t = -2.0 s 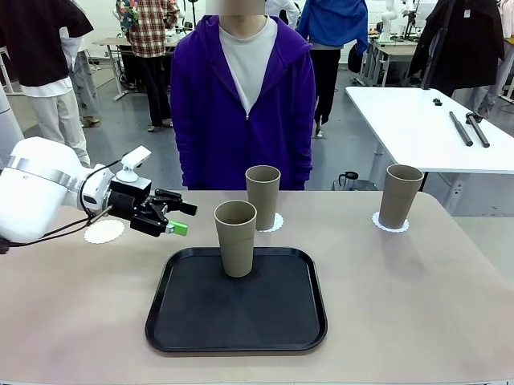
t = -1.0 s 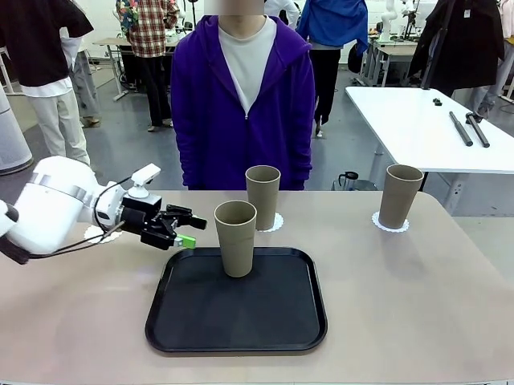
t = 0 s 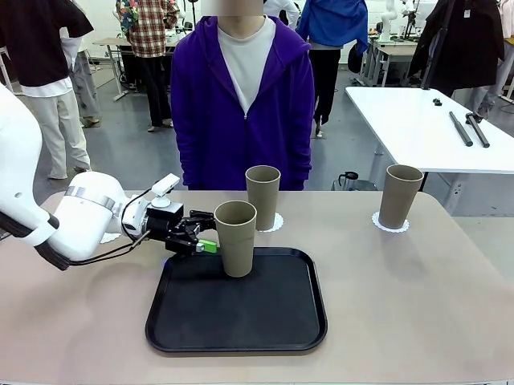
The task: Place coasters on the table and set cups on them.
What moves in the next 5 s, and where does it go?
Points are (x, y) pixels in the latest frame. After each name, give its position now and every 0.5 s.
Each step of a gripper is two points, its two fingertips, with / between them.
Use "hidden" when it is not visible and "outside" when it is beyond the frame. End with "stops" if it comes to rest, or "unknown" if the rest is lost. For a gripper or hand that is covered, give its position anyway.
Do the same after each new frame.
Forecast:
tan plastic cup: (236, 237) (238, 237) (240, 237) (241, 238) (243, 238) (243, 232) (234, 200) (204, 161) (159, 150) (93, 152) (85, 159)
robot's left gripper: (218, 249)/(229, 229) (225, 250)/(235, 230) (233, 259)/(243, 238) (239, 264)/(249, 243) (249, 268)/(258, 251) (255, 262)/(259, 255) (244, 238)/(254, 219) (229, 197)/(239, 180) (184, 186)/(193, 168) (98, 176)/(102, 161) (103, 184)/(104, 173)

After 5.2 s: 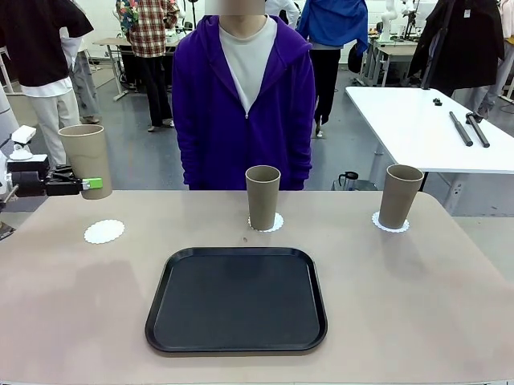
tan plastic cup: (88, 160) (87, 171) (86, 181) (89, 192) (94, 201) (94, 206) stops
robot's left gripper: (103, 184)/(104, 173) (104, 191)/(107, 179) (93, 205)/(101, 192) (102, 213)/(109, 201) (105, 225)/(112, 211) (101, 230)/(111, 214) (99, 233)/(111, 215) (96, 235)/(109, 217) (85, 237)/(98, 218) (70, 229)/(81, 210) (63, 217)/(61, 203)

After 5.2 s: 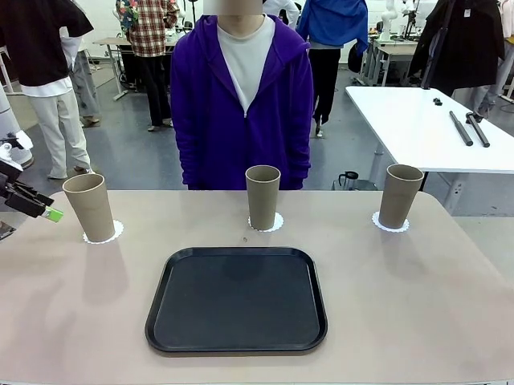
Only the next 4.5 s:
robot's left gripper: (59, 218)/(52, 205) (42, 226)/(29, 209) (36, 216)/(25, 195) (35, 222)/(25, 201) (35, 221)/(25, 201) outside outside outside outside outside

